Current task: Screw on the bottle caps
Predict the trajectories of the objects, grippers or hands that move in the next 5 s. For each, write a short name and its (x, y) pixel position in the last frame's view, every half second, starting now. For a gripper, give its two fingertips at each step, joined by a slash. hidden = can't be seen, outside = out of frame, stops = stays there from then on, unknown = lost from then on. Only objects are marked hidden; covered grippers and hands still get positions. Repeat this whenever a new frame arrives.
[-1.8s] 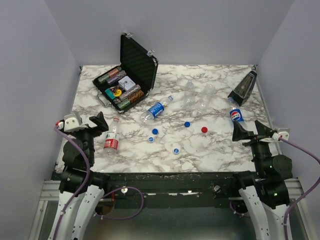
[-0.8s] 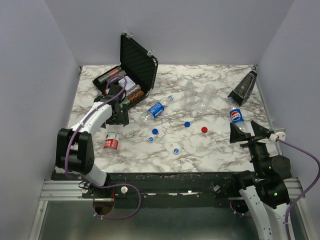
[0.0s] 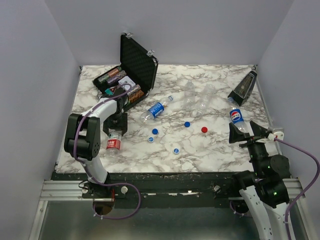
clear bottle with red label: (114, 137) (124, 128) (140, 121) (152, 126) (160, 131) (160, 132) (158, 133) (155, 132) (154, 131) (151, 130) (148, 128)
robot's left gripper: (110, 135)/(122, 135) (120, 124)/(132, 125) (139, 110)/(148, 116) (154, 118)/(159, 126) (161, 125)/(165, 134) (161, 126)/(166, 135) (161, 124)/(168, 138) (162, 123)/(168, 137) (162, 125)/(167, 135) (155, 122)/(161, 131) (154, 120)/(160, 130)
robot's right gripper: (231, 122)/(250, 120) (229, 123)/(248, 120) (208, 123)/(222, 123) (187, 126)/(197, 120) (166, 117)/(175, 109) (164, 118)/(167, 115) (166, 116)/(168, 114) (166, 116)/(168, 114) (166, 117)/(172, 111) (188, 106)/(205, 103) (199, 126)/(214, 127)

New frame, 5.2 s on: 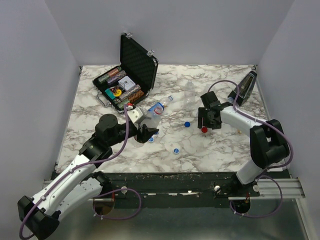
clear bottle with red label: (147, 127) (147, 127) (147, 127) (147, 127) (147, 127) (150, 131) (153, 137) (155, 140) stops
red bottle cap: (204, 130) (204, 130) (204, 130) (204, 130) (204, 127) (197, 126) (185, 127) (180, 131) (177, 134) (175, 135) (174, 136)
robot's left gripper: (152, 119)/(159, 129) (152, 118)/(159, 129) (152, 118)/(159, 129) (152, 119)/(159, 129) (153, 119)/(159, 130) (154, 124)/(159, 136) (159, 132)/(162, 145) (163, 137)/(165, 150) stops
robot's right gripper: (201, 128)/(212, 128) (202, 130)/(209, 130) (201, 129)/(210, 130) (202, 129)/(209, 130) (203, 129)/(208, 129) (192, 120)/(197, 119) (183, 128)/(186, 124) (179, 136)/(180, 130) (176, 139)/(177, 133) (175, 140)/(176, 133) (174, 141)/(175, 133)

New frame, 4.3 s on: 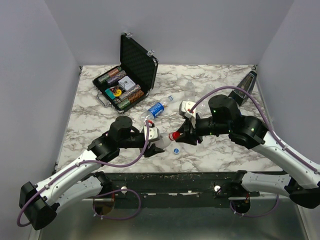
clear bottle with red label: (155, 140) (155, 141) (155, 141) (157, 140) (161, 137) (163, 133) (164, 128) stops
red bottle cap: (175, 135) (174, 136) (174, 136) (174, 133) (174, 126) (173, 119) (171, 112) (170, 112) (169, 112) stops
robot's left gripper: (164, 138)/(165, 151) (163, 140)/(165, 152) (164, 139)/(165, 151) (166, 136)/(167, 148) (169, 134)/(171, 144) (173, 125)/(177, 135) (172, 120)/(177, 131) (171, 121)/(176, 131) stops
robot's right gripper: (176, 139)/(176, 133) (175, 140)/(176, 133) (174, 142)/(175, 134) (174, 145)/(176, 132) (182, 128)/(189, 115) (174, 103)/(184, 94) (171, 101)/(182, 92) (166, 105)/(176, 96) (166, 105)/(175, 95) (167, 107)/(176, 97) (167, 108)/(176, 98)

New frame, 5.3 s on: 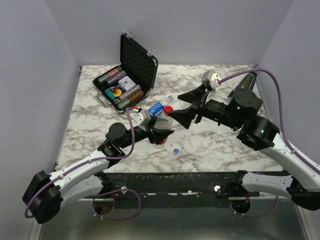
red bottle cap: (168, 110) (169, 113) (170, 117) (170, 116) (167, 112) (169, 115) (168, 113) (166, 109) (168, 112) (168, 112) (167, 109)
robot's left gripper: (169, 121)/(174, 130) (169, 121)/(173, 132) (170, 124)/(174, 135) (169, 122)/(173, 133) (166, 119)/(171, 130) (169, 123)/(173, 134) (167, 120)/(173, 131) (163, 116)/(170, 126) (168, 121)/(173, 131) (167, 120)/(172, 130) (164, 117)/(170, 127)
robot's right gripper: (168, 113)/(177, 97) (173, 132)/(177, 110) (172, 134)/(174, 112) (172, 135)/(173, 113) (173, 134)/(174, 113) (170, 130)/(173, 110) (170, 133)/(172, 112) (174, 134)/(176, 113) (170, 129)/(173, 109) (170, 131)/(173, 111) (174, 134)/(176, 115)

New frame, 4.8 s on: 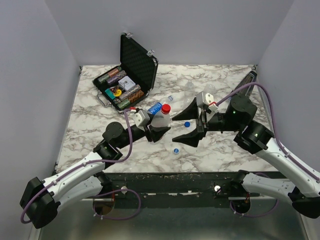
clear bottle with red label: (158, 124) (162, 127) (164, 131) (164, 131) (163, 129) (162, 123) (156, 117) (159, 124) (162, 130) (162, 130) (157, 126)
red bottle cap: (166, 109) (170, 111) (174, 117) (174, 117) (172, 113) (173, 109) (165, 101) (169, 108) (174, 115) (174, 115) (168, 111)
robot's left gripper: (164, 117)/(170, 126) (168, 119)/(173, 129) (172, 125)/(176, 136) (173, 125)/(176, 136) (170, 121)/(174, 131) (163, 113)/(171, 121) (157, 109)/(166, 115) (166, 117)/(171, 126) (172, 124)/(174, 134) (172, 124)/(175, 135) (166, 118)/(171, 128)
robot's right gripper: (173, 138)/(172, 119) (176, 123)/(181, 104) (172, 121)/(175, 105) (172, 119)/(172, 112) (170, 115)/(171, 109) (170, 106)/(174, 103) (176, 103)/(188, 96) (181, 119)/(184, 101) (177, 123)/(177, 107) (175, 120)/(174, 111) (171, 114)/(172, 108)

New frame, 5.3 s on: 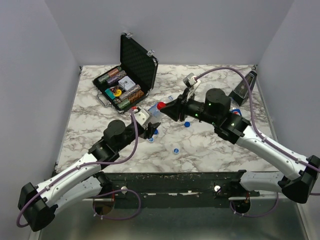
clear bottle with red label: (151, 121) (150, 116) (158, 124) (163, 132) (161, 130) (157, 124) (151, 116) (149, 114) stops
red bottle cap: (161, 106) (158, 102) (169, 111) (176, 119) (171, 116) (162, 108) (149, 98) (143, 95) stops
robot's left gripper: (153, 114)/(161, 122) (148, 110)/(157, 117) (169, 123)/(173, 133) (173, 127)/(176, 137) (171, 124)/(175, 134) (161, 118)/(167, 126) (151, 107)/(159, 113) (150, 106)/(157, 111) (150, 106)/(158, 111) (149, 106)/(159, 112) (136, 92)/(150, 96)
robot's right gripper: (161, 109)/(165, 106) (173, 100)/(182, 95) (177, 119)/(178, 102) (176, 123)/(174, 112) (172, 120)/(172, 114) (163, 112)/(165, 108) (172, 123)/(181, 108) (154, 135)/(161, 119) (149, 130)/(157, 117) (151, 127)/(155, 120) (151, 128)/(156, 121)

